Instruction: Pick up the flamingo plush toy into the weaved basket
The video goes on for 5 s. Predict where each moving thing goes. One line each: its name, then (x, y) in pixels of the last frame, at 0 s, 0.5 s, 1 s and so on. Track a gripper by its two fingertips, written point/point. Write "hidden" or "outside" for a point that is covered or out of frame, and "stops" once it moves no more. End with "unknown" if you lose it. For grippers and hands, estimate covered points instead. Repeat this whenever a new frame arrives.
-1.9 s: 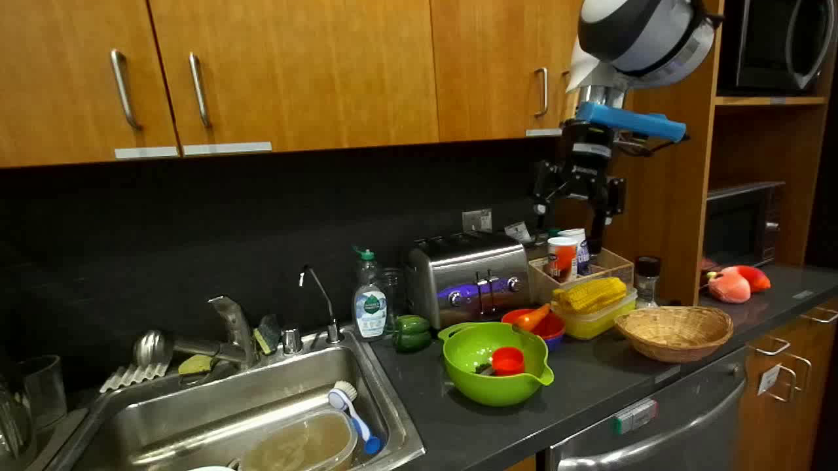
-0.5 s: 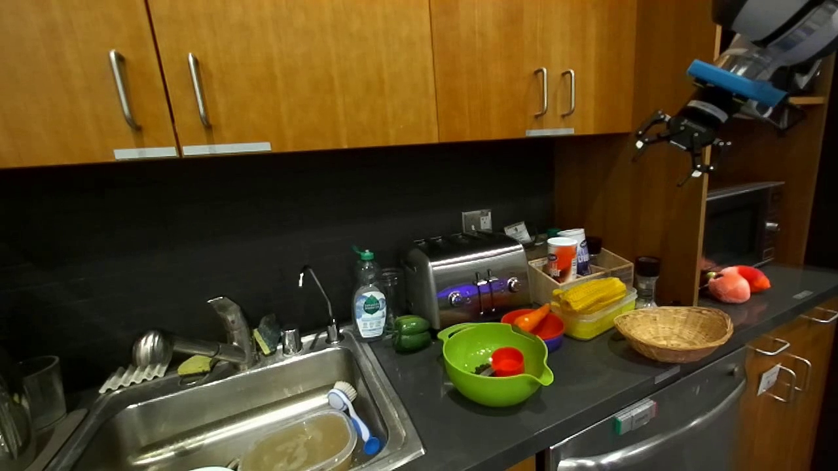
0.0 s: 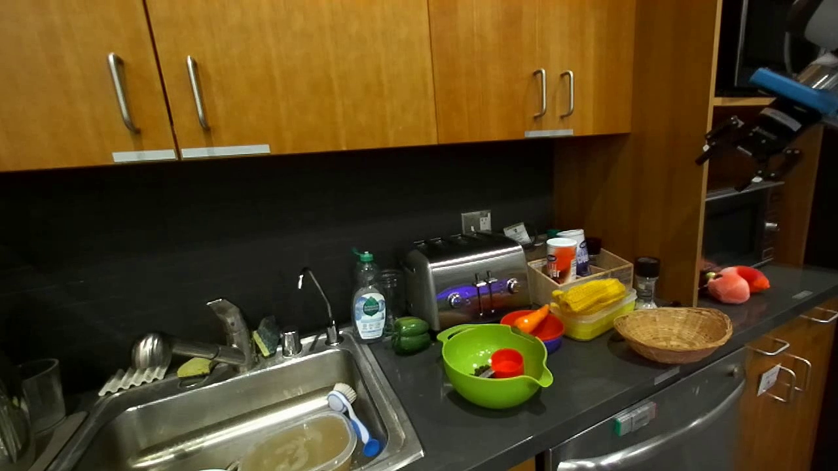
black two-finger gripper: (698, 162)/(738, 188) (709, 161)/(744, 191) (726, 183)/(759, 211) (733, 200)/(761, 229) (742, 224)/(761, 246) (767, 234)/(786, 246) (763, 246)/(790, 257) (744, 267)/(774, 280) (739, 276)/(766, 290) (735, 270)/(767, 287) (735, 265)/(767, 285)

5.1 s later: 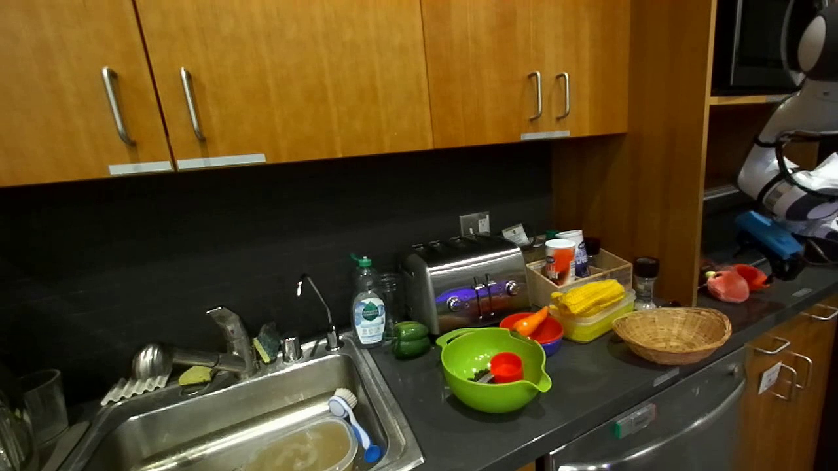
pink flamingo plush toy: (735, 281) (735, 281) (735, 281) (758, 285) (820, 296) hidden hidden hidden (824, 316) (820, 309) (816, 303)
black two-finger gripper: (736, 264)/(767, 285) (736, 272)/(764, 291) (747, 276)/(756, 282) (770, 275)/(779, 281) (828, 275)/(837, 280) outside outside outside (828, 295)/(836, 297) (821, 289)/(830, 291) (815, 283)/(825, 286)

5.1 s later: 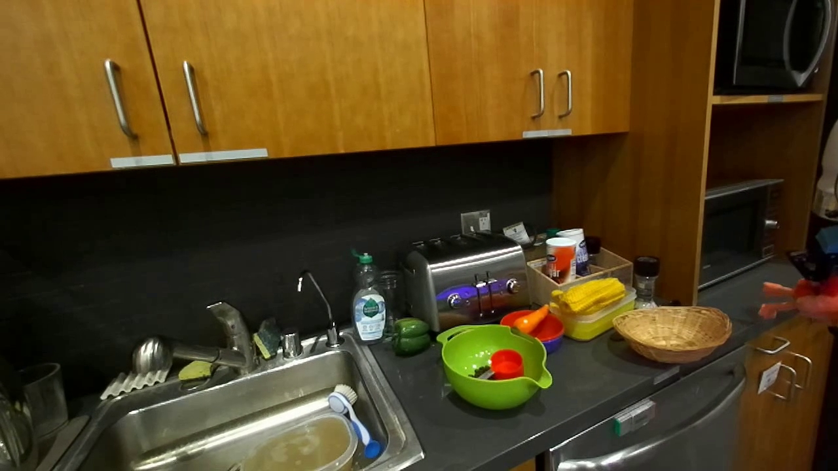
pink flamingo plush toy: (814, 301) (806, 295) (798, 289) (791, 283) (750, 267) (715, 264) (716, 279) (726, 289) (730, 296) (717, 293) (705, 290)
black two-finger gripper: (813, 281)/(824, 284) (803, 271)/(813, 274) (792, 261)/(803, 263) (784, 252)/(794, 255) (737, 238)/(747, 241) (692, 239)/(702, 241) (685, 255)/(696, 258) (690, 267)/(701, 269) (693, 274)/(703, 277) (683, 273)/(694, 276) (674, 272)/(685, 274)

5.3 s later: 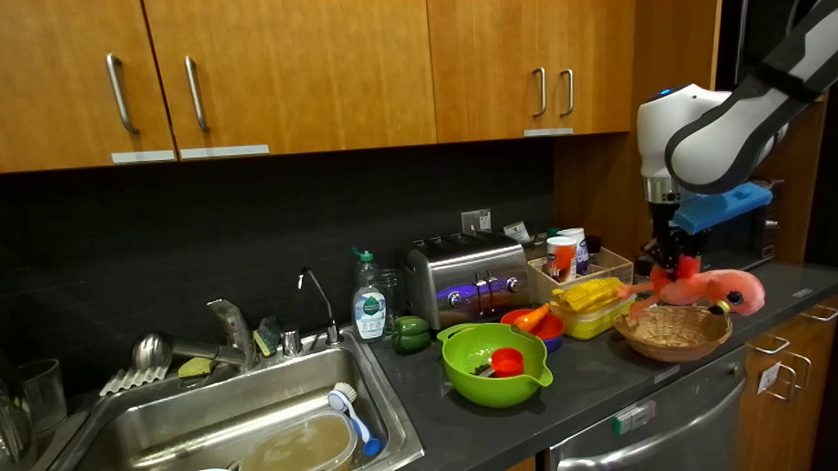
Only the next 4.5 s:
pink flamingo plush toy: (698, 288) (691, 300) (683, 299) (677, 299) (667, 296) (657, 295) (653, 300) (653, 309) stops
black two-finger gripper: (669, 271)/(680, 273) (662, 283)/(673, 285) (655, 284)/(666, 286) (651, 282)/(661, 285) (641, 278)/(651, 281) (637, 273)/(647, 276) (631, 268)/(651, 274) (624, 263)/(657, 274) (631, 273)/(656, 284) (645, 282)/(678, 300)

